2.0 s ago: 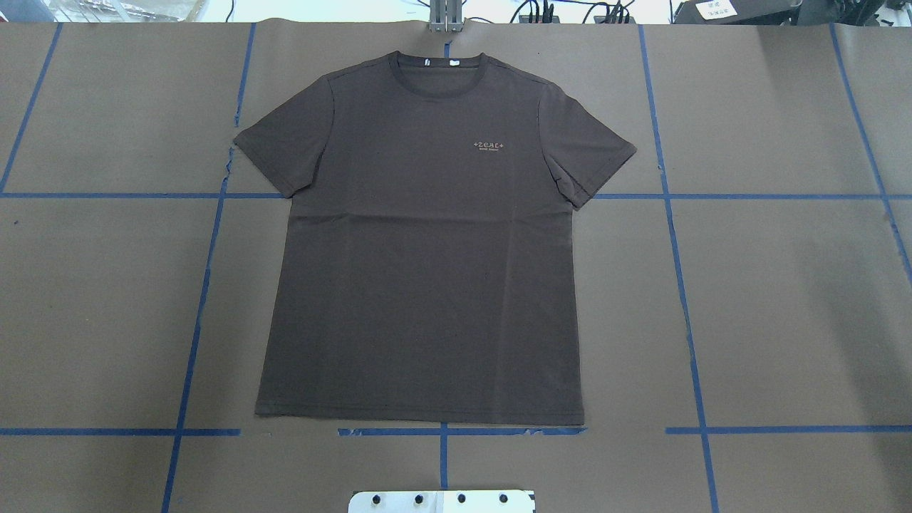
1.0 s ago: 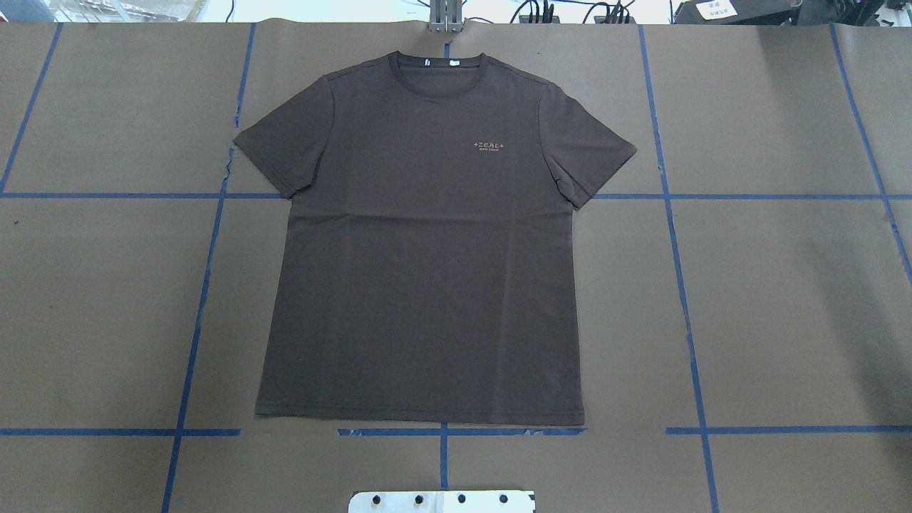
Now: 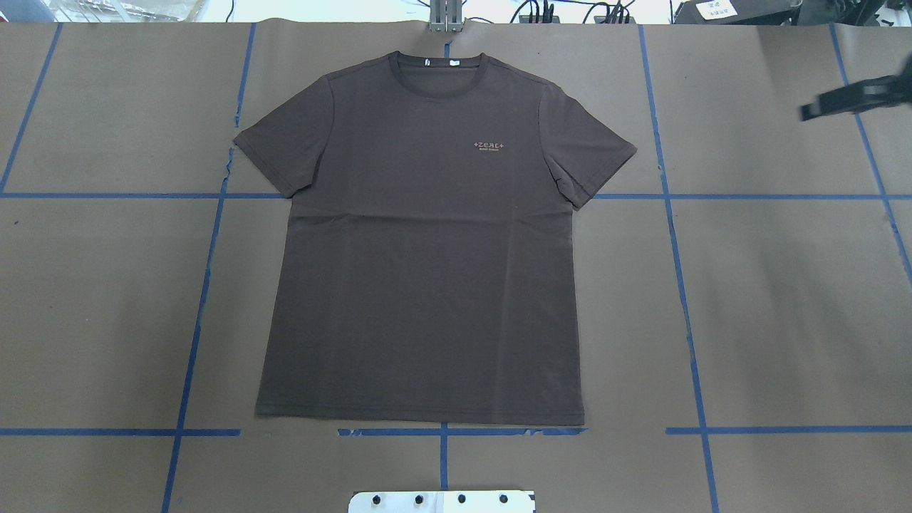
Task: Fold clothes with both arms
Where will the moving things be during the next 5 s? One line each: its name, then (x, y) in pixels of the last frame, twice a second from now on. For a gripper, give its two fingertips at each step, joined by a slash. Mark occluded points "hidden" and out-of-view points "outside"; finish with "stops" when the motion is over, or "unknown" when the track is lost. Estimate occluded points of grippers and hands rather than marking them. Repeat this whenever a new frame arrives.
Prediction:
robot's right gripper: (802, 116)/(848, 109) (612, 131)/(654, 133) (591, 143)/(623, 144) (603, 146)/(632, 144) (609, 148)/(638, 146) (612, 150)/(640, 148) (613, 149)/(636, 148) (611, 139)/(612, 139) (554, 123)/(554, 123) (513, 127)/(514, 127) (496, 123)/(517, 124)

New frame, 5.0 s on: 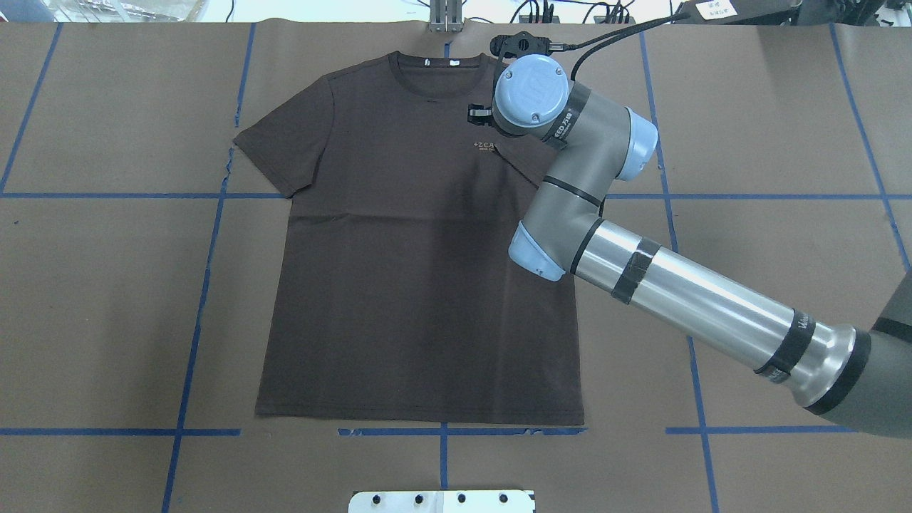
robot's left gripper: outside outside outside/(4, 109) (115, 112)/(157, 110) (188, 130)/(224, 128) (216, 138)/(248, 139) (223, 136)/(252, 138) (224, 137)/(252, 139) (227, 140)/(254, 142) (230, 141)/(253, 143) (244, 140)/(245, 140)
robot's right gripper: (494, 121)/(517, 122) (506, 86)/(559, 84) (622, 64)/(676, 56) (688, 69)/(740, 59) (695, 73)/(746, 62) stops

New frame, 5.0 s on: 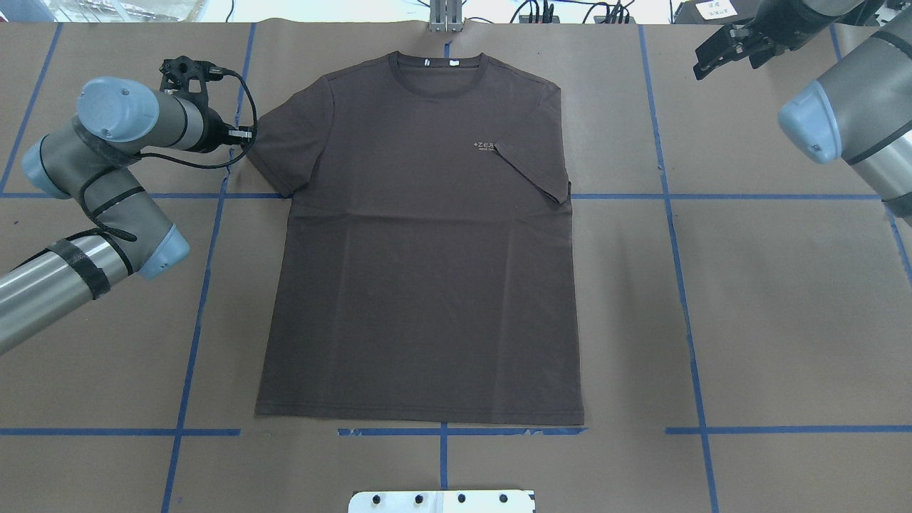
robot's left gripper: (245, 140)/(245, 140) (261, 128)/(262, 129) (299, 116)/(299, 116) (332, 124)/(332, 124) (344, 133)/(346, 132) (328, 134)/(363, 132) (304, 164)/(354, 163) (287, 267)/(337, 264) (268, 387)/(304, 376) (260, 414)/(282, 406) (253, 415)/(276, 408)
robot's right gripper: (696, 75)/(748, 64) (696, 75)/(748, 64) (696, 75)/(748, 64) (696, 75)/(748, 64) (696, 76)/(747, 66) (673, 88)/(725, 79) (581, 173)/(637, 173) (548, 313)/(607, 323) (559, 385)/(613, 398) stops

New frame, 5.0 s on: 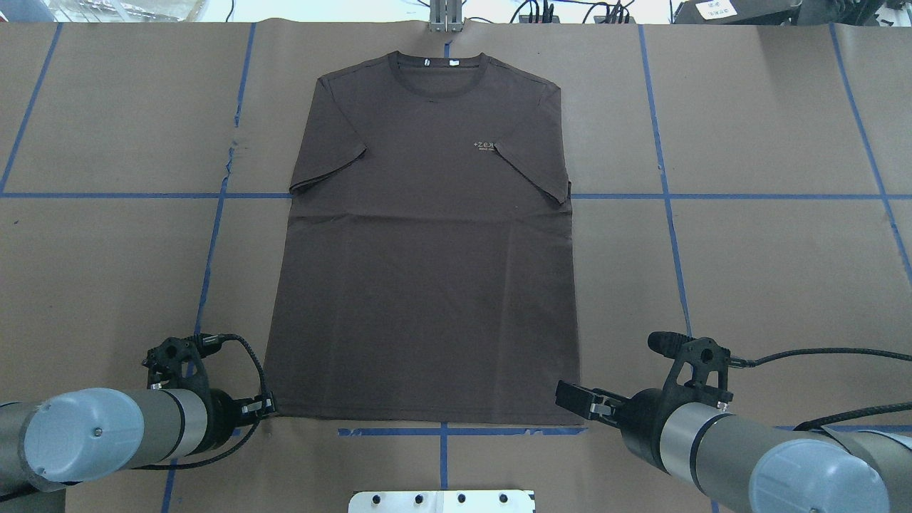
robot's left gripper: (253, 415)/(275, 408) (254, 414)/(274, 408) (262, 411)/(267, 409) (264, 406)/(264, 406) (252, 407)/(271, 403) (252, 409)/(272, 405) (261, 407)/(266, 407) (264, 405)/(265, 405) stops
robot's right gripper: (560, 388)/(615, 402) (560, 388)/(615, 402) (560, 388)/(615, 402) (561, 386)/(615, 399) (560, 385)/(615, 399) (561, 384)/(615, 398) (561, 384)/(616, 398) (556, 387)/(607, 403) (542, 401)/(588, 419) (544, 412)/(587, 429) (552, 412)/(591, 427)

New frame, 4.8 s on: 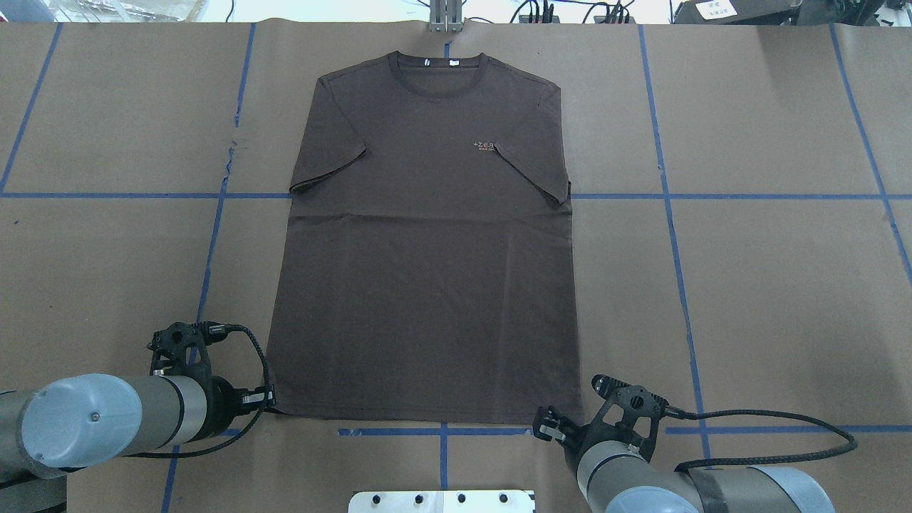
dark brown T-shirt: (428, 248) (428, 248) (428, 248) (428, 248) (428, 266) (425, 314) (425, 294) (425, 261) (422, 250) (417, 245) (418, 241)
robot's left gripper: (265, 399)/(266, 399) (265, 399)/(266, 399) (265, 399)/(266, 399) (266, 399)/(267, 399) (257, 418)/(258, 418) (211, 465)/(212, 465) (219, 370)/(220, 370) (230, 263)/(231, 263) (238, 191)/(238, 191) (250, 161)/(250, 161) (260, 157)/(261, 157)
robot's right gripper: (549, 413)/(589, 428) (555, 412)/(593, 426) (557, 412)/(585, 422) (569, 413)/(570, 413) (582, 401)/(583, 401) (636, 422)/(638, 422) (593, 339)/(595, 340) (585, 224)/(587, 225) (569, 178)/(570, 179) (545, 166)/(546, 167) (550, 157)/(551, 157)

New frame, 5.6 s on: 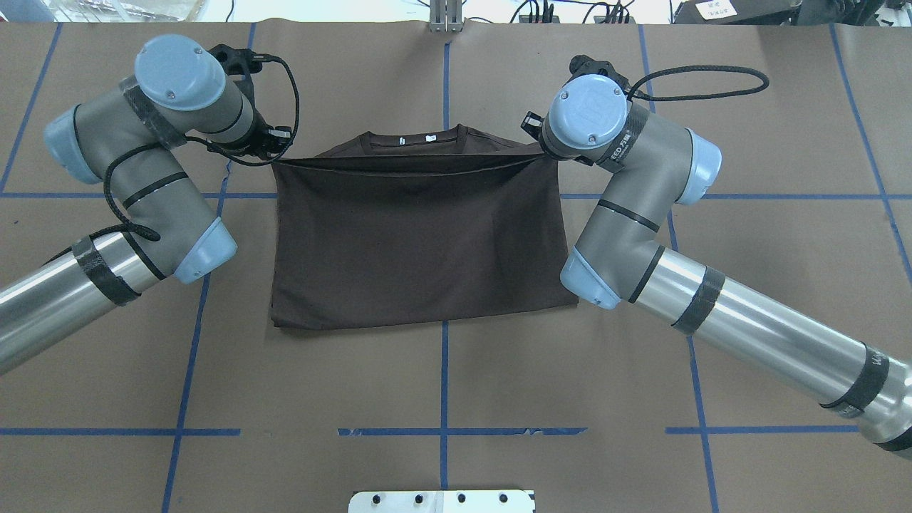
dark brown T-shirt: (420, 235) (422, 232) (422, 232) (422, 232) (422, 232) (422, 232) (421, 232) (402, 229) (361, 220) (316, 196) (296, 175)
robot's left gripper: (268, 155)/(268, 155) (263, 162)/(273, 162) (235, 171)/(283, 173) (241, 257)/(290, 253) (269, 300)/(292, 296) (276, 311)/(296, 307) (285, 308)/(286, 308) (254, 283)/(255, 283) (191, 183)/(192, 183) (189, 95)/(190, 95) (176, 70)/(200, 73)
robot's right gripper: (552, 146)/(553, 147) (554, 149)/(562, 152) (537, 131)/(579, 143) (534, 128)/(583, 141) (534, 128)/(584, 141) (535, 129)/(585, 142) (536, 130)/(586, 142) (536, 130)/(586, 143) (536, 130)/(585, 142) (535, 129)/(585, 141) (519, 127)/(568, 141)

